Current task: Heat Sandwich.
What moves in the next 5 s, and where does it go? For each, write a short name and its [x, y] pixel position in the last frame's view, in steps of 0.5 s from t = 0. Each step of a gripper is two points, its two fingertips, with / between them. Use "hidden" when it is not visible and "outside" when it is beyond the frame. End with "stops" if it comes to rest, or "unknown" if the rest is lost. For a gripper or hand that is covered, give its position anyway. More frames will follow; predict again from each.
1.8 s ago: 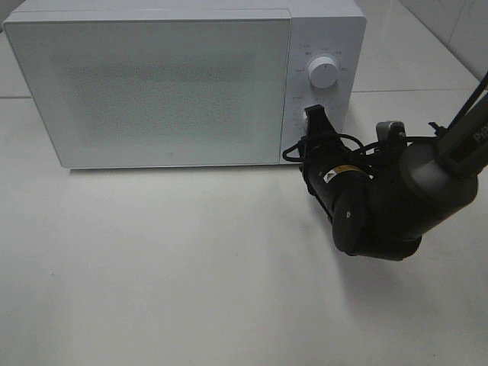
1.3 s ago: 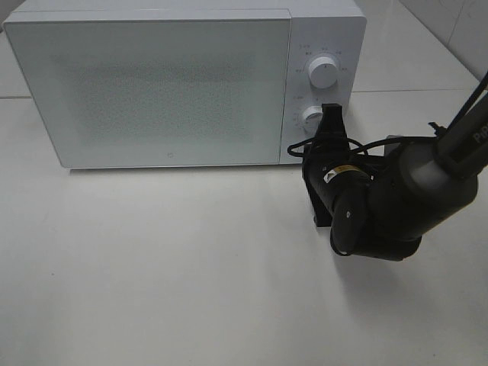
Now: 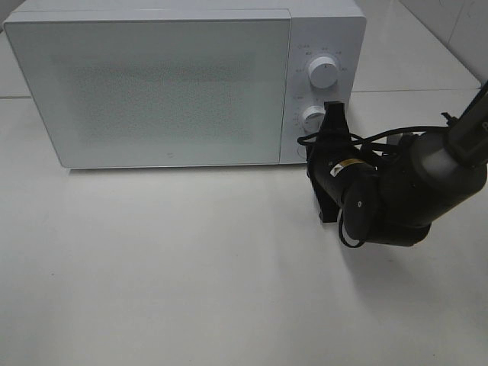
white microwave door: [160, 92] [160, 92] [160, 92] [155, 104] [103, 154] [89, 161] [74, 169] [69, 172] stops
right gripper: [317, 145]/[316, 150] [315, 146]/[313, 151] [313, 146]/[311, 151] [310, 146]/[308, 151] [310, 146]/[308, 151] [312, 150]/[311, 155] [315, 155]/[314, 159] [317, 163]/[317, 168] [329, 172]/[334, 176] [358, 184]/[371, 186] [388, 196]/[408, 196]

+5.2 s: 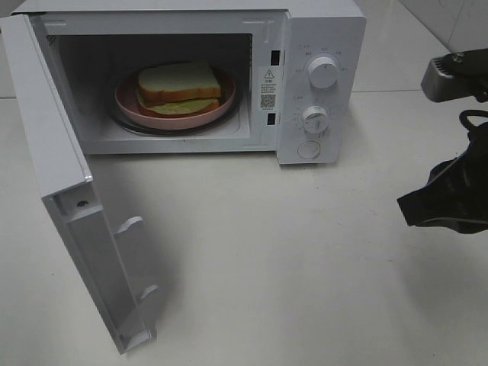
right gripper: [400, 201]/[423, 200] [411, 224]/[440, 205] [422, 248]/[457, 210] [452, 222]/[454, 172] [409, 196]/[407, 136] [325, 169]/[320, 113] [275, 165]/[268, 105] [240, 151]/[233, 99] [216, 146]/[210, 101] [199, 137]/[196, 108] [192, 132]/[190, 114]

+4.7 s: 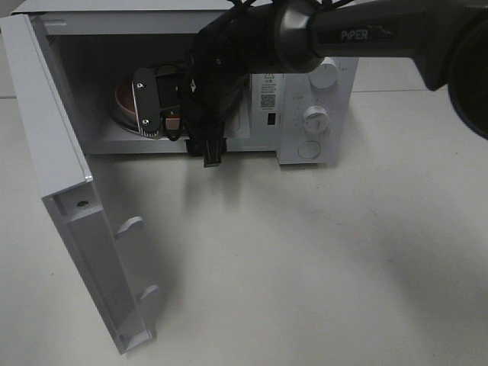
pink plate with sandwich: [175, 95] [181, 92] [186, 90] [184, 96] [183, 100] [181, 101] [184, 107] [214, 129] [245, 151] [293, 180] [353, 197]
right gripper: [192, 133]/[190, 111] [191, 131]/[190, 116] [191, 131]/[191, 122] [195, 137]/[194, 128] [200, 143]/[198, 133] [208, 147]/[205, 138] [222, 156]/[219, 147] [257, 178]/[254, 168] [293, 201]/[290, 190] [356, 233]/[353, 221] [431, 254]/[427, 241]

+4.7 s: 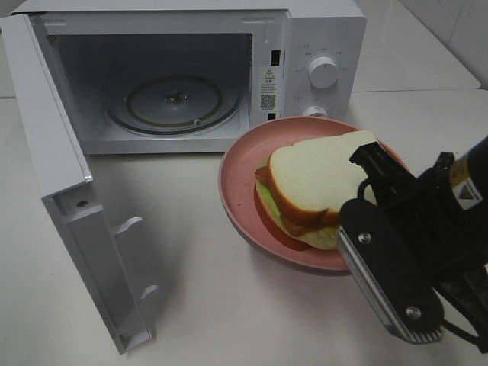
pink plate with sandwich: [315, 194] [378, 199] [438, 185] [482, 196] [486, 208] [486, 211] [486, 220] [486, 226] [486, 228] stops
right gripper: [385, 249]/[381, 236] [461, 257]/[457, 244] [486, 226]/[486, 215] [486, 236]/[486, 224] [486, 247]/[486, 236] [486, 244]/[486, 234] [485, 249]/[486, 240] [465, 252]/[471, 245] [452, 250]/[465, 242] [442, 247]/[463, 237] [435, 242]/[463, 230]

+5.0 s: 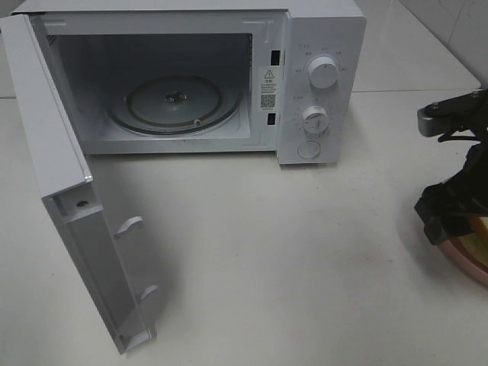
right gripper: [435, 242]/[463, 230] [483, 230]/[486, 220] outside outside outside outside outside outside outside outside outside

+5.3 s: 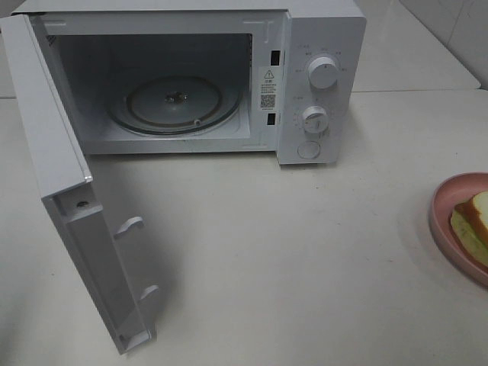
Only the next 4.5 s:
white microwave door: [69, 172] [69, 172] [69, 172] [69, 172] [69, 172] [124, 127] [157, 100] [158, 98] [159, 95] [160, 93]
left gripper: outside outside outside outside [26, 122]/[30, 125] [85, 105]/[90, 108] [143, 90]/[148, 93] [195, 81]/[200, 84] [233, 79]/[238, 81] [249, 80]/[255, 82]

